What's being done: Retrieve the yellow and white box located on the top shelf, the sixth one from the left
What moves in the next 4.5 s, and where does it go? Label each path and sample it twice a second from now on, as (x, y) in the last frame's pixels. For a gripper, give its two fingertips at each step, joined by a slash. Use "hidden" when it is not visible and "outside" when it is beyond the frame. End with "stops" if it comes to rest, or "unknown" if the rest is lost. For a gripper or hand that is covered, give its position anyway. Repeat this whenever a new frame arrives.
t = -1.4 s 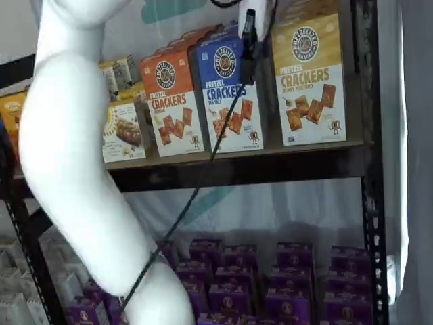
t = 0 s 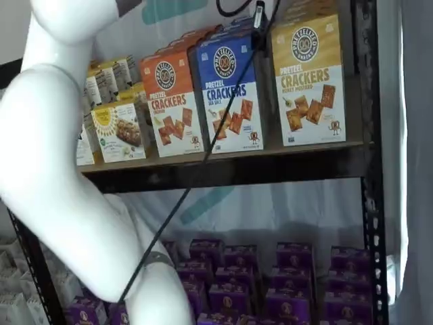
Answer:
gripper: (260, 46)/(269, 7) (278, 43)/(282, 6) (283, 46)/(287, 14) (288, 50)/(290, 19) (288, 52)/(291, 28) (288, 50)/(290, 31) (286, 52)/(289, 35) (286, 52)/(288, 37) (286, 52)/(288, 39) (279, 51)/(281, 38)

